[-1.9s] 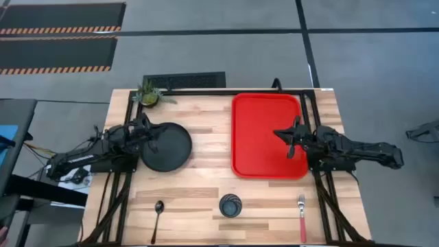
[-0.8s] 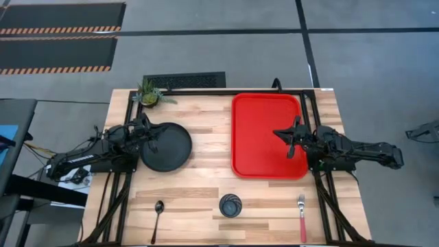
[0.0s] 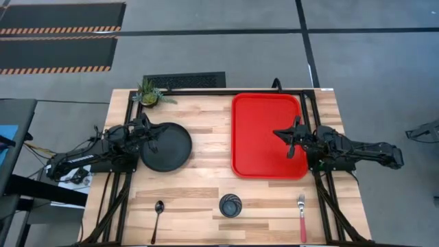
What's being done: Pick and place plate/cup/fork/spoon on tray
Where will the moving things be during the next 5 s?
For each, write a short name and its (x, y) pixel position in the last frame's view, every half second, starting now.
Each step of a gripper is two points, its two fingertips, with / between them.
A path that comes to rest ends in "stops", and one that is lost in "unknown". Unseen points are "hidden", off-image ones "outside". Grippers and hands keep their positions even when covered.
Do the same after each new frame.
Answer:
robot's right gripper: (273, 133)/(273, 132) (273, 133)/(273, 132) (274, 129)/(275, 128) (298, 102)/(298, 101) (278, 109)/(278, 109) (282, 109)/(282, 108) (293, 112)/(297, 112) (297, 116)/(305, 117) (297, 120)/(303, 121) (294, 122)/(298, 123) (294, 118)/(297, 118)

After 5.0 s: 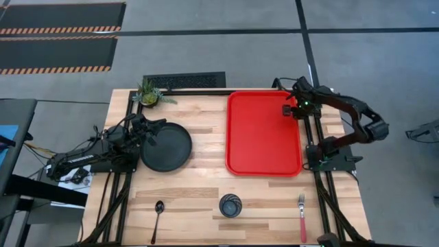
red plastic tray: (263, 133) (260, 131) (255, 130) (251, 126) (249, 130) (246, 135) (244, 141) (245, 143) stops
robot's right gripper: (294, 118)/(297, 118) (290, 109)/(292, 110) (281, 105)/(283, 105) (262, 88)/(264, 86) (249, 95)/(249, 93) (235, 106)/(234, 104) (228, 104)/(228, 103) (228, 107)/(228, 105) (228, 112)/(227, 110) stops

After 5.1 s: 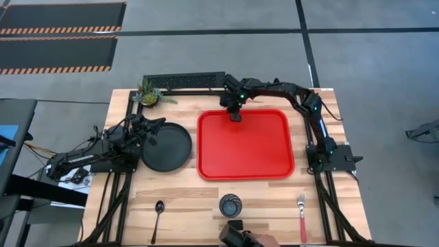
robot's left gripper: (166, 119)/(166, 119) (166, 119)/(166, 119) (167, 121)/(167, 121) (169, 124)/(169, 124) (171, 126)/(171, 126) (171, 126)/(171, 126) (170, 126)/(170, 126) (171, 126)/(171, 126) (170, 130)/(170, 130) (175, 137)/(175, 137) (179, 156)/(179, 156)
robot's right gripper: (226, 113)/(226, 111) (226, 114)/(226, 109) (232, 109)/(232, 105) (271, 121)/(271, 121) (293, 129)/(294, 129) (293, 131)/(293, 131) (291, 136)/(291, 136) (289, 137)/(289, 136) (285, 121)/(286, 121) (272, 111)/(272, 110) (257, 108)/(257, 107)

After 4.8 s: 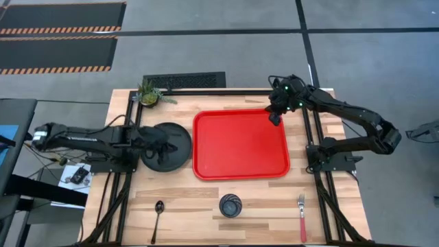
black round plate: (166, 147) (166, 147) (165, 145) (165, 143) (170, 138) (199, 119) (227, 134) (228, 136) (230, 139) stops
robot's left gripper: (178, 150)/(178, 150) (182, 162)/(183, 164) (180, 161)/(185, 168) (178, 165)/(179, 168) (175, 154)/(175, 154) (202, 139)/(202, 139) (228, 152)/(228, 152) (231, 161)/(231, 161) (237, 161)/(237, 161) (240, 160)/(240, 160) (240, 161)/(241, 161)
robot's right gripper: (264, 110)/(264, 110) (256, 107)/(256, 107) (256, 107)/(256, 106) (256, 106)/(256, 105) (257, 105)/(257, 105) (260, 109)/(260, 108) (268, 107)/(268, 107) (270, 112)/(270, 112) (268, 115)/(268, 115) stops

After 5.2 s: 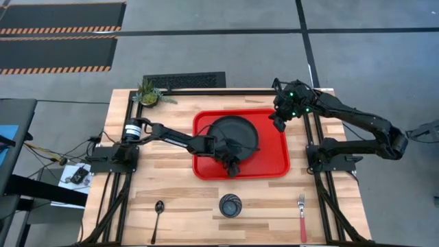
red plastic tray: (240, 144) (240, 144) (240, 144) (240, 144) (240, 144) (238, 145) (234, 146) (231, 147) stops
black round plate: (233, 139) (233, 141) (233, 141) (233, 141) (233, 141) (231, 142) (227, 143) (223, 144) stops
robot's left gripper: (240, 162)/(241, 164) (243, 164)/(245, 168) (234, 153)/(234, 154) (195, 142)/(195, 142) (186, 143)/(186, 143) (185, 144)/(185, 144) (185, 145)/(185, 145) (182, 145)/(182, 145) (181, 147)/(181, 147) (178, 140)/(178, 140) (186, 137)/(186, 137)
robot's right gripper: (268, 118)/(268, 117) (268, 118)/(268, 118) (274, 125)/(274, 125) (284, 132)/(284, 132) (290, 132)/(290, 132) (287, 135)/(287, 135) (279, 139)/(279, 139) (277, 142)/(277, 142) (275, 142)/(276, 141) (277, 143)/(277, 143) (264, 137)/(264, 137)

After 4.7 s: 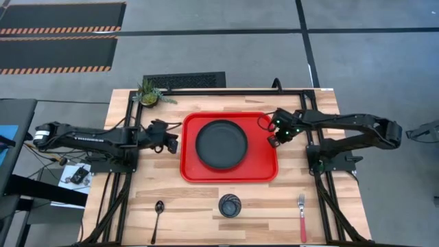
dark translucent cup: (230, 206) (230, 206) (230, 206) (230, 206) (230, 206) (230, 206) (231, 204) (231, 199) (240, 167) (256, 118) (261, 111)
robot's left gripper: (178, 136)/(178, 136) (186, 137)/(186, 137) (187, 144)/(187, 144) (185, 138)/(185, 138) (187, 144)/(187, 144) (186, 147)/(186, 147) (186, 148)/(186, 148) (186, 148)/(186, 148) (186, 148)/(186, 148) (186, 143)/(186, 143) (185, 138)/(185, 138)
robot's right gripper: (276, 141)/(276, 141) (258, 140)/(258, 140) (253, 156)/(253, 156) (248, 175)/(248, 175) (242, 200)/(242, 198) (238, 221)/(235, 210) (238, 221)/(235, 212) (234, 215)/(234, 213) (245, 175)/(245, 174) (262, 122)/(262, 122) (260, 121)/(261, 121)

